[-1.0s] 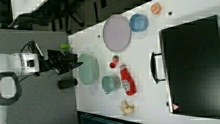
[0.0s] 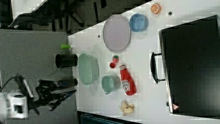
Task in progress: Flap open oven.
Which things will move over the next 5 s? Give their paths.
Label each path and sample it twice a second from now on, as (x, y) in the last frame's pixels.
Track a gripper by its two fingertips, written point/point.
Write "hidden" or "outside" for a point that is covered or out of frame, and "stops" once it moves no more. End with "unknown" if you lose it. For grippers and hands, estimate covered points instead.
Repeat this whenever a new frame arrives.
oven door with black handle: (162, 67) (162, 67) (162, 67) (162, 67) (162, 67) (161, 67) (160, 67) (158, 67) (157, 67) stops
robot gripper: (76, 90)/(73, 84) (89, 88)/(86, 84) (108, 81)/(106, 78) (129, 76)/(128, 73) (149, 75)/(148, 73) (157, 74)/(157, 72) (155, 72)/(155, 70) (153, 70)/(153, 68) (152, 69)/(152, 68) (151, 71)/(151, 69) (151, 72)/(151, 71)

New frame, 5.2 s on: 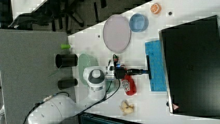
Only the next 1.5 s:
robot gripper: (150, 73)/(150, 71) (138, 68)/(137, 66) (120, 66)/(119, 64) (87, 76)/(86, 73)

